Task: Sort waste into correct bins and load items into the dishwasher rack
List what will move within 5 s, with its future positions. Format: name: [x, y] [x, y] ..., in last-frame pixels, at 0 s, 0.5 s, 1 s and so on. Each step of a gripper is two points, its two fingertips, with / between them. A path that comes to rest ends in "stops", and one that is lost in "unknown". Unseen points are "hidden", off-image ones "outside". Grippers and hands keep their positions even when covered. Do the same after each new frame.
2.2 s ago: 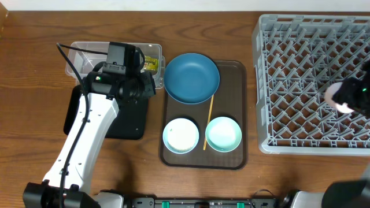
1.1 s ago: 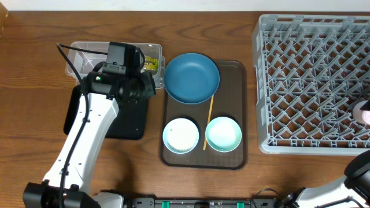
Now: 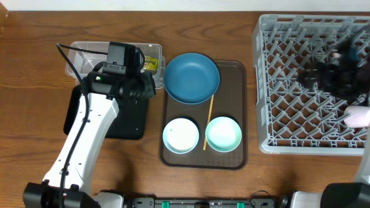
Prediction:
mint green bowl: [223, 134] [223, 134] [223, 134] [231, 133] [231, 133] [229, 134] [227, 134] [226, 115] [269, 51] hidden hidden
robot's right gripper: [294, 78]/[321, 86] [241, 114]/[258, 111] [229, 131]/[239, 127] [234, 131]/[244, 128] [235, 117]/[246, 114] [239, 130]/[247, 128] [243, 131]/[243, 131] [242, 110]/[242, 110] [294, 49]/[294, 49] outside outside

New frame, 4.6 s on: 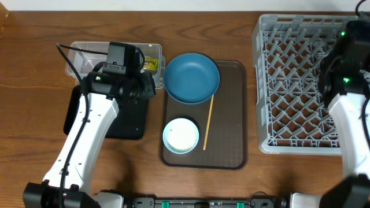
robot's left gripper: [147, 88]/[152, 86] [147, 88]/[152, 86] [147, 88]/[152, 87] [147, 88]/[152, 87] [146, 88]/[152, 87] [146, 88]/[152, 87] [146, 88]/[152, 87] [146, 88]/[152, 87] [145, 91]/[151, 89] [140, 97]/[150, 95] [142, 104]/[151, 102]
robot's right gripper: outside outside outside outside outside outside outside [364, 72]/outside [302, 60]/[314, 61] [228, 83]/[240, 81] [215, 118]/[229, 115]

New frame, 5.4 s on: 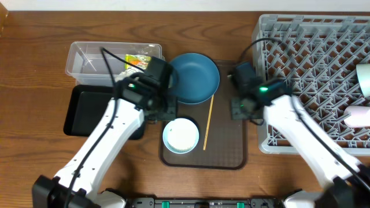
light blue bowl: [181, 136] [181, 136] [180, 133] [179, 129] [171, 130] [147, 117] [124, 104] [122, 100] [124, 98] [121, 95] [122, 95]
white rice: [182, 136] [182, 136] [181, 134] [180, 130] [171, 131] [146, 119] [121, 108] [118, 111] [121, 116] stops
robot's left gripper: [164, 112]/[174, 113] [185, 124]/[195, 125] [195, 132]/[201, 133] [196, 133]/[197, 133] [187, 131]/[188, 131] [152, 106]/[153, 106] [126, 93]/[126, 93] [125, 95]/[125, 94] [115, 86]/[115, 86] stops
robot's right gripper: [237, 110]/[254, 110] [272, 102]/[294, 107] stops

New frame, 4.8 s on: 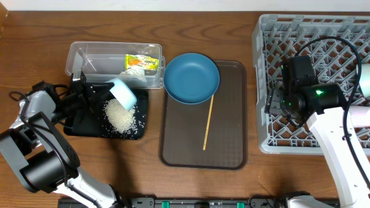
light blue bowl: [121, 95] [122, 96] [120, 95] [117, 97] [117, 95] [135, 103] [160, 113] [187, 117] [194, 121] stops
wooden chopstick: [209, 118] [209, 118] [209, 118] [209, 118] [209, 118] [209, 118] [209, 118] [209, 118] [221, 122] [231, 119] [233, 118]
robot's left gripper: [113, 85]/[113, 84] [114, 88]/[114, 87] [112, 85]/[112, 85] [108, 86]/[108, 85] [108, 86]/[108, 85] [123, 94]/[123, 93] [170, 110]/[171, 110] [202, 121]/[203, 121] [212, 123]/[218, 126] [176, 107]/[184, 108] [129, 105]/[140, 102]
robot's right gripper: [271, 104]/[295, 109] [271, 104]/[295, 109] [271, 105]/[295, 110] [271, 105]/[295, 110] [271, 105]/[295, 110] [271, 103]/[295, 108] [271, 103]/[294, 108] [271, 103]/[295, 108] [271, 103]/[295, 108] [252, 93]/[275, 96] [219, 111]/[236, 109]

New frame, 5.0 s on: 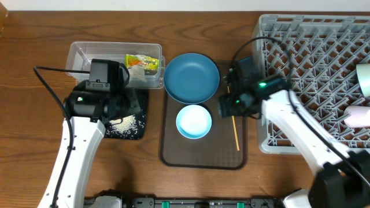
light blue bowl: [194, 121] [196, 123] [219, 105] [277, 60] [354, 43] [357, 61] [345, 78] hidden hidden hidden [324, 92]
robot's right gripper: [219, 111]/[236, 109] [212, 121]/[217, 121] [228, 111]/[228, 111] [305, 57]/[305, 57] outside outside [356, 86]/[359, 86] [324, 92]/[332, 92] [306, 65]/[324, 68] [243, 68]/[256, 67] [215, 81]/[224, 81]

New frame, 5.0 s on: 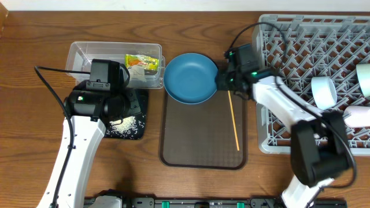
dark blue plate: [191, 79] [208, 65] [272, 32] [348, 17] [362, 28] [357, 31] [350, 34] [340, 37] [337, 37] stops
robot's right gripper: [215, 81]/[224, 81] [224, 78]/[224, 78] [313, 26]/[313, 26] outside outside outside [361, 30]/[363, 30] [336, 36]/[349, 33] [338, 27]/[356, 25] [265, 63]/[281, 60] [231, 98]/[248, 96]

